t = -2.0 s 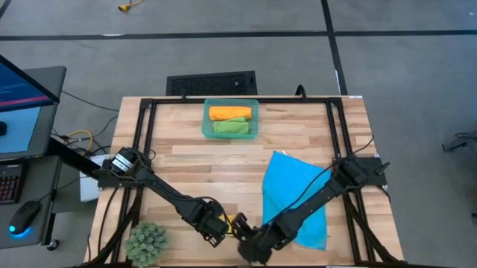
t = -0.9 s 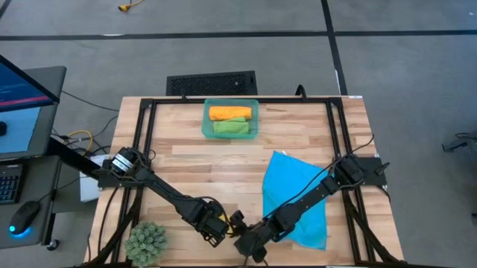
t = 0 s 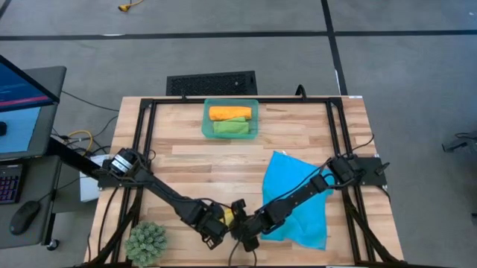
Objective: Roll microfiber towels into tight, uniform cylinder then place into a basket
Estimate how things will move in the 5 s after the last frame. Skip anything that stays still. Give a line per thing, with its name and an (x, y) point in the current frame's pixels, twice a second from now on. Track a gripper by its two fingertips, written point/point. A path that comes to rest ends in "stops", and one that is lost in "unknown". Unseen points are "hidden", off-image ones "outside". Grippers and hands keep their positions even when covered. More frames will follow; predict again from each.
yellow towel: (221, 220) (220, 219) (218, 219) (218, 219) (218, 219) (218, 218) (219, 218) (219, 218) (220, 220) (223, 230) (225, 238)
robot's left gripper: (206, 229)/(207, 231) (205, 227)/(208, 234) (197, 225)/(198, 234) (211, 242)/(209, 252) (210, 234)/(209, 242) (210, 220)/(210, 229) (211, 216)/(211, 224) (210, 217)/(209, 225) (210, 219)/(210, 222) (209, 233)/(209, 233) (207, 245)/(207, 245)
robot's right gripper: (233, 226)/(231, 220) (232, 223)/(232, 222) (232, 224)/(232, 223) (232, 224)/(232, 224) (232, 224)/(232, 224) (233, 226)/(233, 225) (234, 231)/(234, 229) (235, 232)/(234, 231) (237, 231)/(236, 229) (243, 238)/(242, 235) (243, 240)/(242, 240)

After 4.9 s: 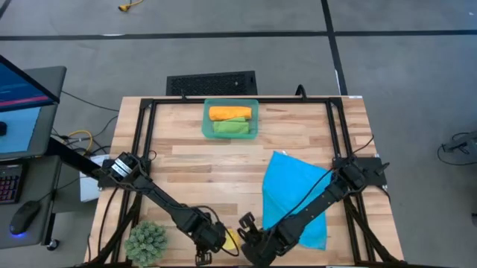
yellow towel: (225, 238) (225, 235) (224, 233) (224, 232) (223, 227) (223, 209) (222, 191) (221, 144) (221, 112) (227, 118) (230, 124)
robot's left gripper: (206, 246)/(206, 246) (212, 240)/(212, 240) (211, 237)/(211, 238) (210, 237)/(210, 237) (210, 237)/(210, 237) (208, 225)/(208, 226) (208, 198)/(208, 199) (209, 153)/(209, 153) (211, 110)/(211, 110) (218, 116)/(218, 116) (221, 124)/(221, 125)
robot's right gripper: (244, 240)/(244, 238) (237, 240)/(236, 239) (237, 240)/(232, 230) (234, 235)/(228, 221) (228, 223)/(227, 220) (230, 217)/(229, 216) (226, 188)/(225, 187) (227, 144)/(227, 143) (231, 114)/(231, 113) (238, 117)/(238, 116) (242, 126)/(242, 126)

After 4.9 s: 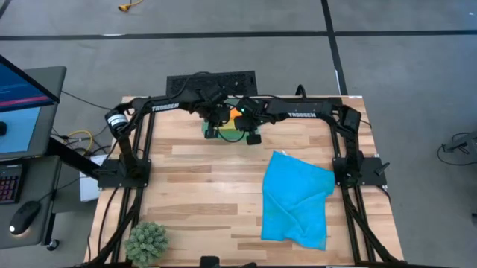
robot's left gripper: (221, 124)/(221, 124) (219, 129)/(219, 129) (220, 129)/(220, 129) (219, 127)/(219, 133) (219, 125)/(218, 133) (220, 125)/(220, 132) (216, 126)/(216, 134) (228, 154)/(226, 162) (228, 175)/(226, 184) (228, 182)/(227, 191) (226, 184)/(225, 193)
robot's right gripper: (243, 126)/(243, 125) (243, 129)/(243, 128) (244, 132)/(244, 129) (246, 135)/(245, 126) (249, 135)/(248, 127) (249, 131)/(248, 124) (263, 129)/(263, 122) (271, 151)/(272, 146) (269, 177)/(271, 171) (262, 174)/(265, 169) (265, 188)/(268, 184)

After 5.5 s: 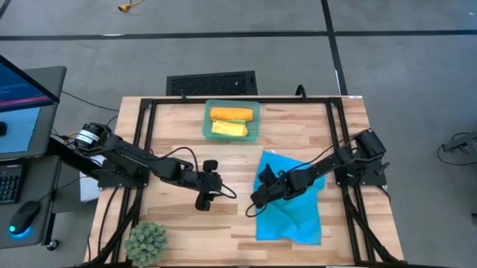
blue towel: (288, 199) (263, 199) (258, 200) (257, 201) (262, 204) (268, 208) (268, 208) (268, 208) (266, 204) (264, 198) (260, 195)
robot's left gripper: (225, 185)/(223, 194) (215, 186)/(213, 195) (217, 186)/(215, 195) (220, 187)/(218, 196) (221, 184)/(219, 193) (230, 187)/(227, 196) (240, 186)/(236, 195) (241, 184)/(238, 192) (240, 180)/(238, 188) (239, 170)/(238, 178) (236, 165)/(236, 173)
robot's right gripper: (260, 190)/(264, 187) (233, 195)/(236, 191) (235, 197)/(238, 192) (271, 203)/(274, 198) (294, 211)/(298, 206) (293, 207)/(297, 203) (283, 187)/(287, 182) (281, 162)/(286, 158) stops

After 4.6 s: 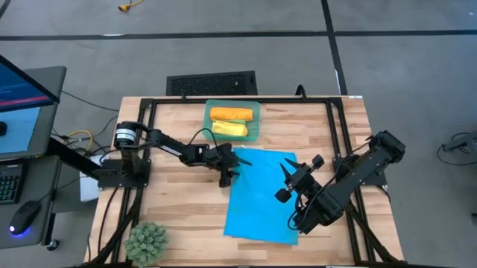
robot's left gripper: (237, 166)/(237, 174) (234, 166)/(234, 174) (227, 170)/(226, 178) (227, 175)/(226, 183) (227, 193)/(224, 202) (221, 217)/(218, 227) (224, 226)/(219, 236) (223, 227)/(219, 237) (225, 222)/(221, 232) (228, 230)/(223, 240) (232, 235)/(227, 244)
robot's right gripper: (280, 163)/(285, 158) (280, 164)/(286, 159) (280, 164)/(285, 159) (281, 165)/(286, 160) (281, 182)/(284, 176) (290, 207)/(293, 201) (290, 221)/(292, 214) (292, 233)/(294, 225) (291, 234)/(294, 221) (291, 234)/(293, 223) (289, 238)/(291, 227)

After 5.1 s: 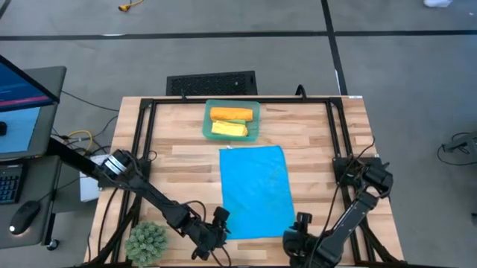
blue towel: (256, 194) (256, 194) (256, 194) (256, 194) (255, 195) (255, 195) (254, 197) (251, 203) (247, 201) stops
robot's left gripper: (231, 234)/(227, 243) (230, 231)/(227, 241) (232, 229)/(229, 238) (230, 234)/(229, 235) (229, 235)/(229, 235) (228, 236)/(228, 236) (226, 235)/(226, 235) (219, 240)/(219, 240) (210, 222)/(210, 222) (210, 191)/(210, 191) (216, 180)/(216, 180)
robot's right gripper: (288, 238)/(290, 228) (287, 237)/(289, 226) (287, 238)/(288, 228) (287, 240)/(288, 230) (286, 239)/(288, 229) (285, 230)/(286, 226) (283, 234)/(284, 234) (277, 245)/(277, 245) (272, 248)/(272, 248) (273, 209)/(273, 209) (278, 202)/(278, 201)

